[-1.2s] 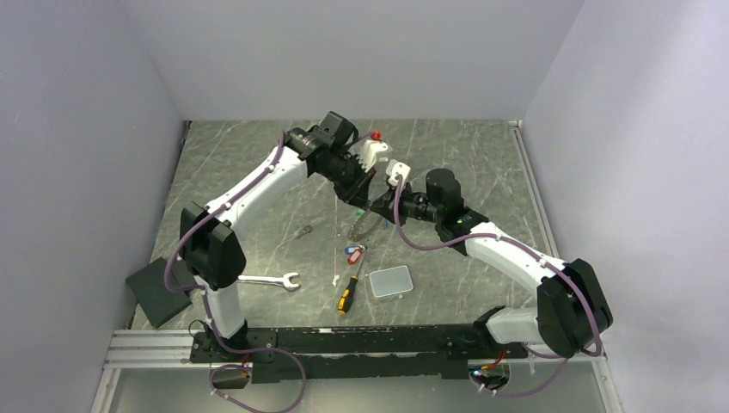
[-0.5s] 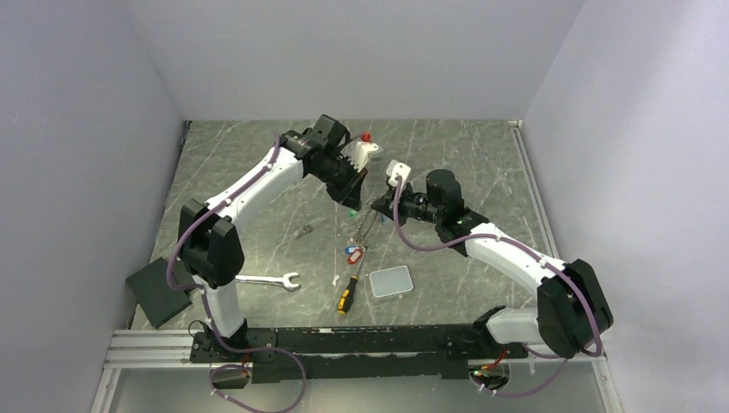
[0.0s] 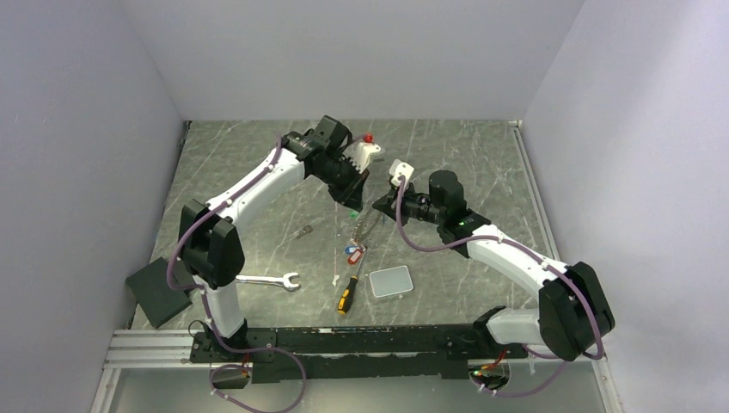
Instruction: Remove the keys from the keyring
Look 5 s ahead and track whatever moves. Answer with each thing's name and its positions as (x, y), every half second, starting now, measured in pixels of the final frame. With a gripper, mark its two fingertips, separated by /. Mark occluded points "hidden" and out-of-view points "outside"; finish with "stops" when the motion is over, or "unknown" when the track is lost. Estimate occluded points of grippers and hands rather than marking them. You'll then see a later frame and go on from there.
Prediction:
large metal keyring: (367, 225) (367, 225) (368, 225) (379, 222) (415, 205) (424, 213) (432, 222) (440, 231) (435, 227) stops
key with green tag: (354, 214) (354, 216) (352, 221) (332, 214) (306, 210) (305, 212) (305, 214) (305, 217) (303, 225) (307, 234) (321, 236)
key with red tag: (354, 257) (354, 257) (355, 256) (365, 251) (411, 229) (419, 238) (425, 248) (430, 259) (423, 252) stops
key with blue tag: (351, 249) (352, 249) (352, 248) (361, 245) (405, 229) (419, 240) (431, 253) (442, 266) stops
robot's left gripper: (362, 210)/(362, 210) (362, 213)/(362, 213) (362, 218)/(362, 218) (338, 208)/(338, 208) (311, 203)/(311, 203) (312, 204)/(312, 204) (312, 203)/(312, 203) (311, 210)/(311, 210) (309, 218)/(309, 218) (318, 236)/(318, 236) (328, 232)/(328, 232)
robot's right gripper: (373, 204)/(373, 204) (373, 204)/(373, 204) (373, 203)/(374, 203) (386, 201)/(386, 201) (427, 189)/(428, 189) (465, 189)/(465, 189) (453, 215)/(454, 214) (430, 209)/(431, 209) (416, 201)/(431, 189) (418, 199)/(441, 182) (418, 203)/(441, 188)

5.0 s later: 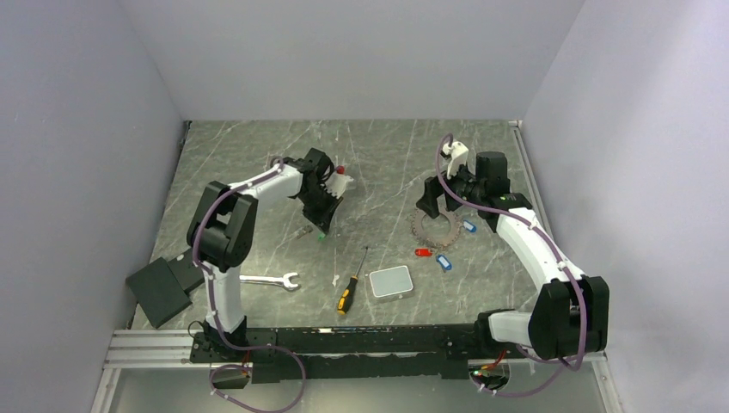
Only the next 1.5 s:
robot's left gripper: (328, 233)/(328, 233) (320, 222)/(334, 232) (292, 179)/(313, 191) (238, 184)/(262, 186)
robot's right gripper: (418, 203)/(441, 188) (417, 204)/(440, 189) (423, 199)/(446, 187) (471, 184)/(496, 183)

